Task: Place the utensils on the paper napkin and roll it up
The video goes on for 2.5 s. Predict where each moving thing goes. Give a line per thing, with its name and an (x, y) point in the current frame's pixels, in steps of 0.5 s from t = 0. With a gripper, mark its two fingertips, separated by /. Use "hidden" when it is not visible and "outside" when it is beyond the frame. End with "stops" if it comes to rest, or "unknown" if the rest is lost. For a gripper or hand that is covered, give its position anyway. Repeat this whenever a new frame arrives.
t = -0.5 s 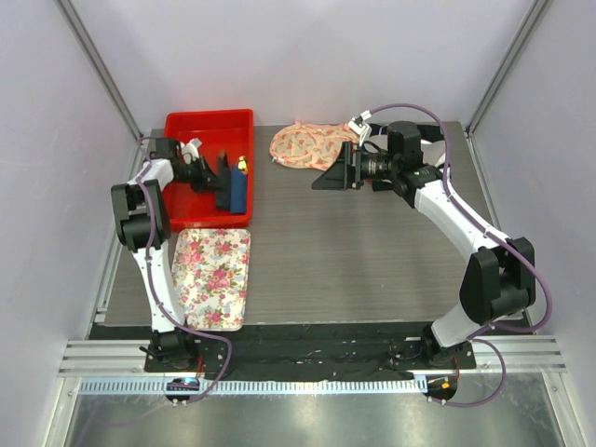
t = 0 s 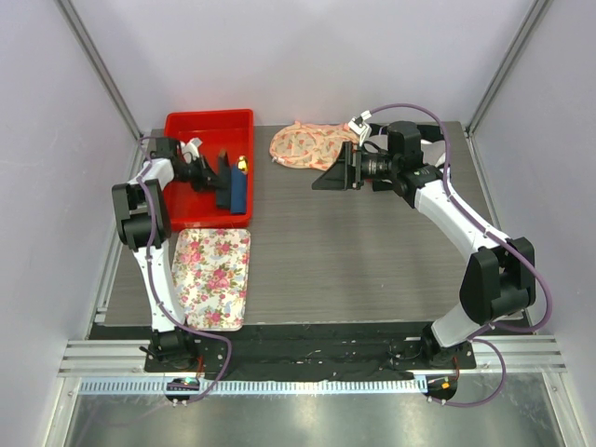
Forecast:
robot's left gripper: (227, 187)/(227, 187) (228, 190)/(228, 190) (228, 194)/(229, 193) (222, 195)/(227, 192) (208, 196)/(221, 190) (171, 172)/(199, 166)
robot's right gripper: (313, 185)/(322, 185) (313, 186)/(322, 185) (313, 186)/(322, 186) (313, 186)/(322, 186) (313, 186)/(322, 186) (328, 177)/(341, 177)

